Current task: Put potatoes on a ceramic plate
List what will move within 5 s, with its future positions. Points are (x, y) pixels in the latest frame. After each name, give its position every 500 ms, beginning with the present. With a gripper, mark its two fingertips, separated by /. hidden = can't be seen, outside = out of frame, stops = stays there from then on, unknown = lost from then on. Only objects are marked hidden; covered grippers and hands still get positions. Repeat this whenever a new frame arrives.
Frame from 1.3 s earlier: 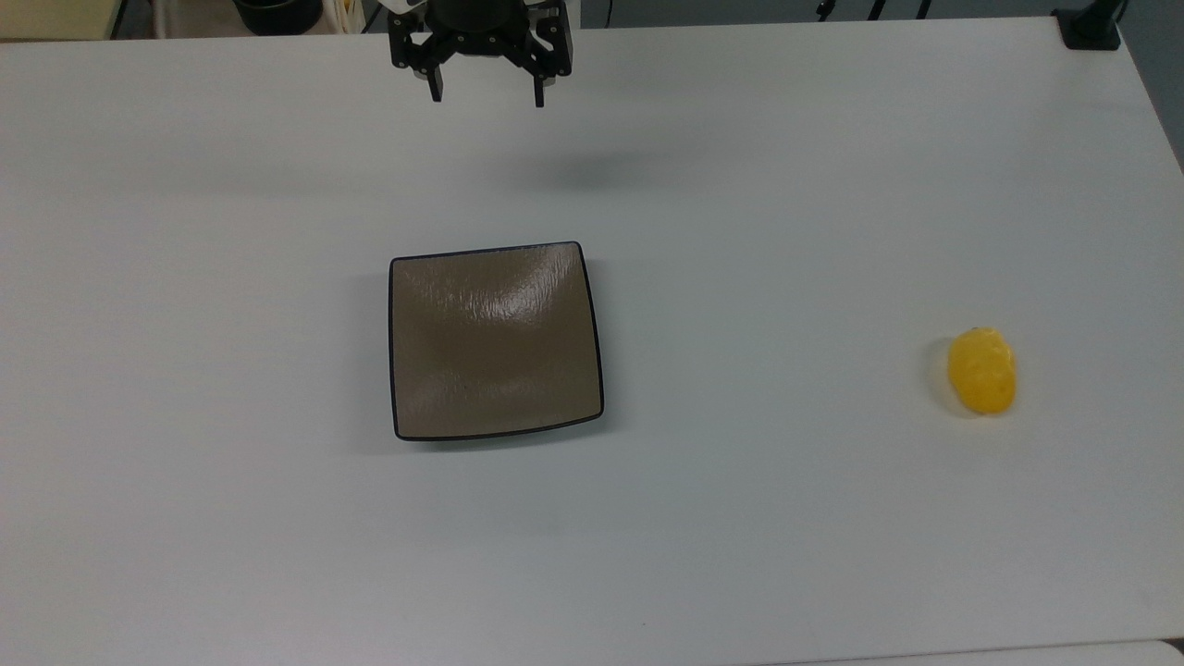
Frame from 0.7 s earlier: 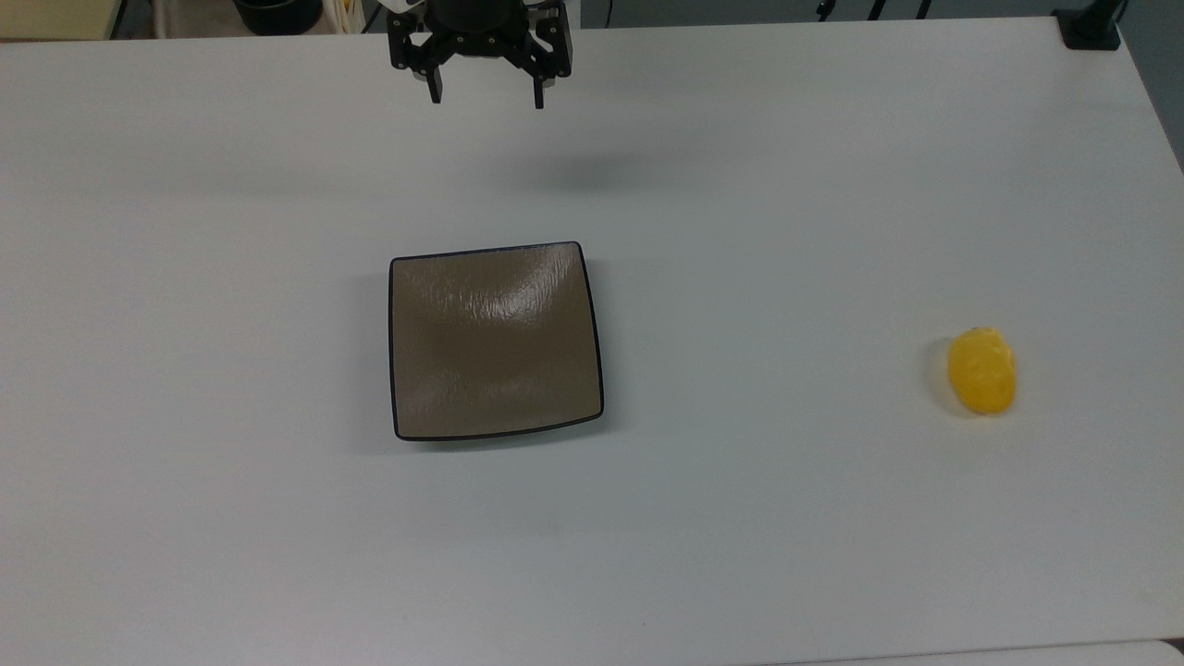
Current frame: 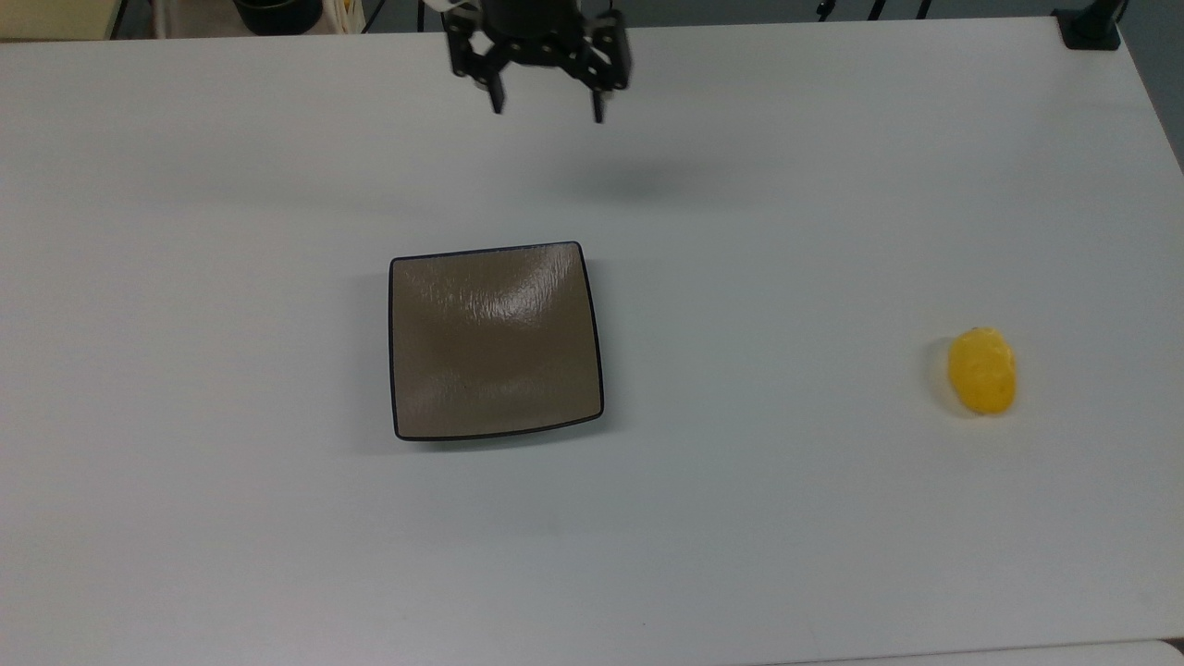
yellow potato: (982, 370) (982, 370) (982, 370) (982, 370) (982, 370) (982, 370) (982, 370) (991, 361) (988, 344) (903, 300) (747, 283)
gripper: (504, 106)/(595, 115) (658, 161)/(750, 173) (801, 225)/(896, 240) (878, 311)/(968, 326) (912, 342)/(999, 355) (925, 352)/(1014, 364) (935, 368)/(1023, 376) (950, 379)/(1012, 384) (963, 358)/(1030, 361) (871, 310)/(938, 313) (712, 276)/(778, 276)

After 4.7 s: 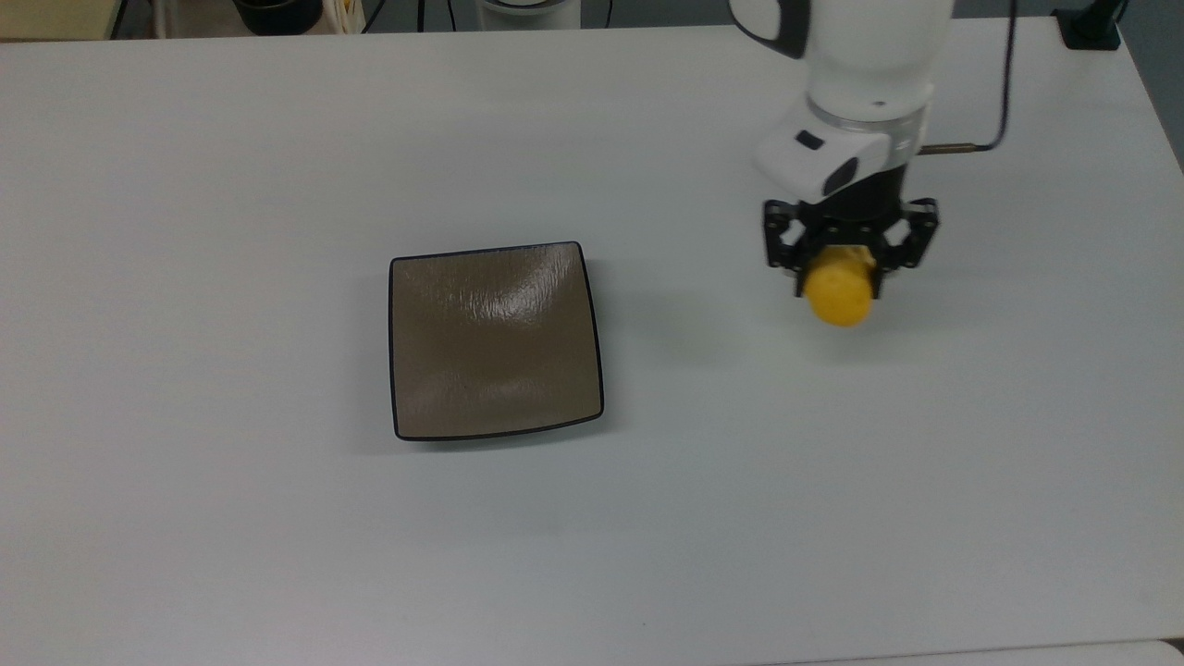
yellow potato: (840, 281) (668, 285) (553, 300) (510, 313) (460, 297) (470, 339) stops
gripper: (805, 291)/(872, 293) (634, 290)/(700, 293) (512, 304)/(578, 309) (474, 300)/(566, 308) (473, 300)/(566, 308) (476, 276)/(566, 281) (489, 197)/(577, 192) (484, 149)/(572, 144) (487, 132)/(575, 131) (481, 121)/(569, 122) (473, 112)/(562, 113)

